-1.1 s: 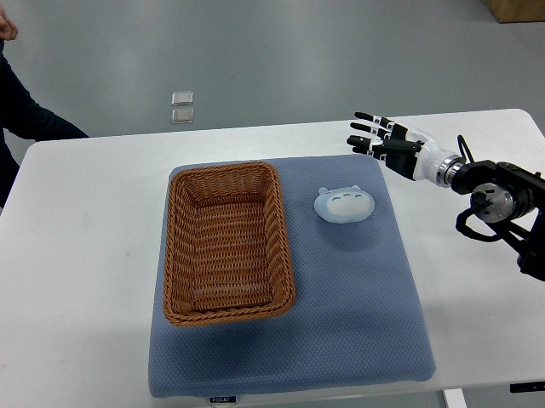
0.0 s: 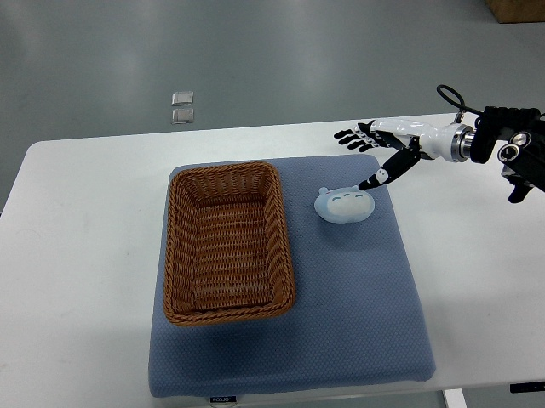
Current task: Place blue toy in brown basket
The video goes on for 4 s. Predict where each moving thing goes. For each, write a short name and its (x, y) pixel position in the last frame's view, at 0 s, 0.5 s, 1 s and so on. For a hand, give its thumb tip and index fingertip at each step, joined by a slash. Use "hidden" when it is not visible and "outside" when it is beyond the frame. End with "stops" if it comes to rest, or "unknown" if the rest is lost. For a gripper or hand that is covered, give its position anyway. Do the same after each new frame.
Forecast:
light blue plush toy: (344, 205) (344, 205) (344, 205) (333, 202) (318, 173) (224, 178) (221, 229) (223, 234) (216, 233)
white and black robot hand: (359, 187)/(335, 135) (358, 216)/(324, 170) (352, 224)/(319, 179) (333, 208)/(323, 168) (318, 175)/(310, 141) (226, 180)/(217, 140) (221, 231)/(211, 196) (252, 209)/(230, 151) (314, 171)/(284, 128)

